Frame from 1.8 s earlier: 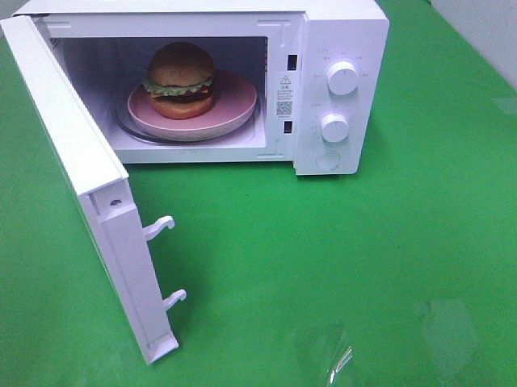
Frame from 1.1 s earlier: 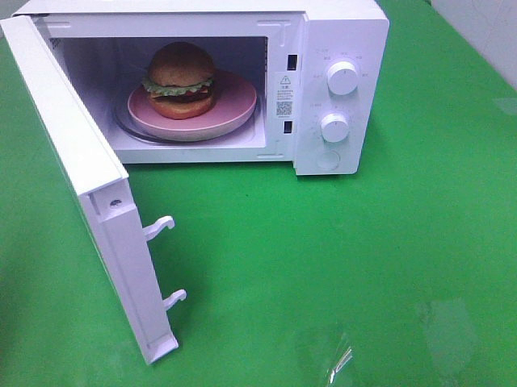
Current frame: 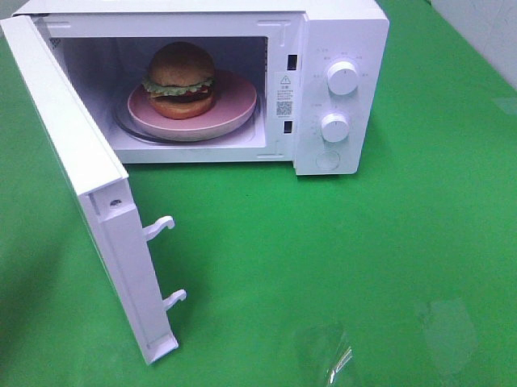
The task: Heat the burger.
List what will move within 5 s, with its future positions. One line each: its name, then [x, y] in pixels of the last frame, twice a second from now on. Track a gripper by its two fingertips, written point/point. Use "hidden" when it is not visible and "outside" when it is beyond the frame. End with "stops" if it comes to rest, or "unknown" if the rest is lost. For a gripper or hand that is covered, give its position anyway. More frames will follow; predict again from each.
white microwave door: [84, 181] [84, 181] [126, 161] [157, 130] [167, 105] [167, 101] stops
left gripper: outside [28, 122]/[31, 132] [86, 131]/[90, 141] [141, 95]/[144, 106] [201, 81]/[204, 92] [252, 70]/[256, 80] [260, 73]/[265, 82] [256, 110]/[266, 118] [250, 170]/[262, 176] outside outside

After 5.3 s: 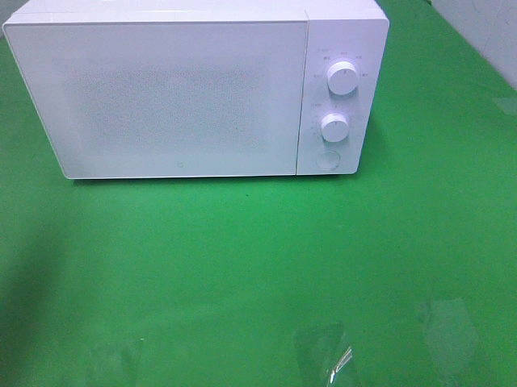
right gripper: outside outside outside outside outside outside outside outside outside [511, 69]/[515, 65] [474, 87]/[507, 81]

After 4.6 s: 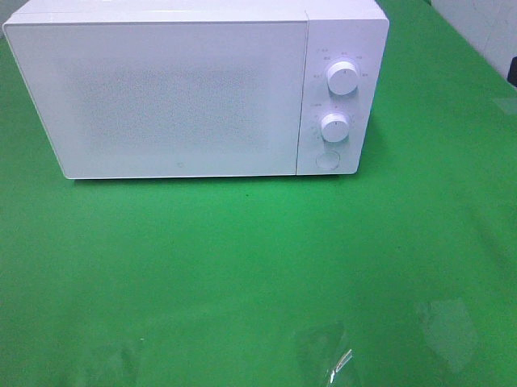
right gripper: [511, 69]/[515, 65] [464, 91]/[505, 85] [416, 109]/[490, 102] [363, 128]/[435, 127] [331, 130]/[398, 130] [317, 128]/[377, 128] [309, 124]/[365, 126] [314, 125]/[359, 126] [318, 126]/[352, 127] [322, 126]/[346, 128] [322, 123]/[346, 131]

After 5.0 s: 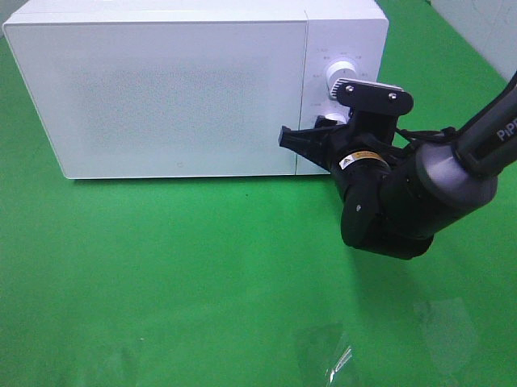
right gripper: [322, 123]/[346, 131] [328, 118]/[340, 137] [332, 116]/[336, 139] [334, 115]/[332, 139] [334, 115]/[332, 139] [333, 115]/[334, 140] [320, 103]/[333, 149] [315, 122]/[356, 155] [360, 129]/[410, 139] [423, 171]/[476, 152] outside

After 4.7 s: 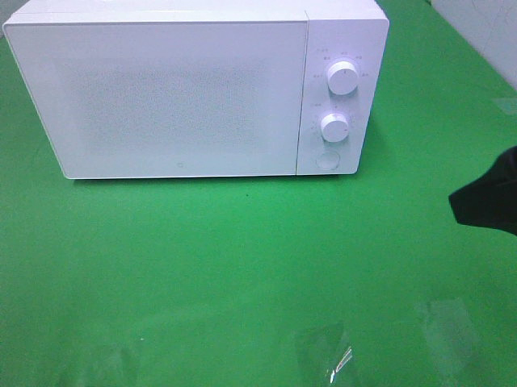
right gripper: [452, 198]/[505, 165] outside outside outside outside outside outside outside [501, 68]/[509, 61] [459, 84]/[470, 79] [393, 136]/[404, 134]

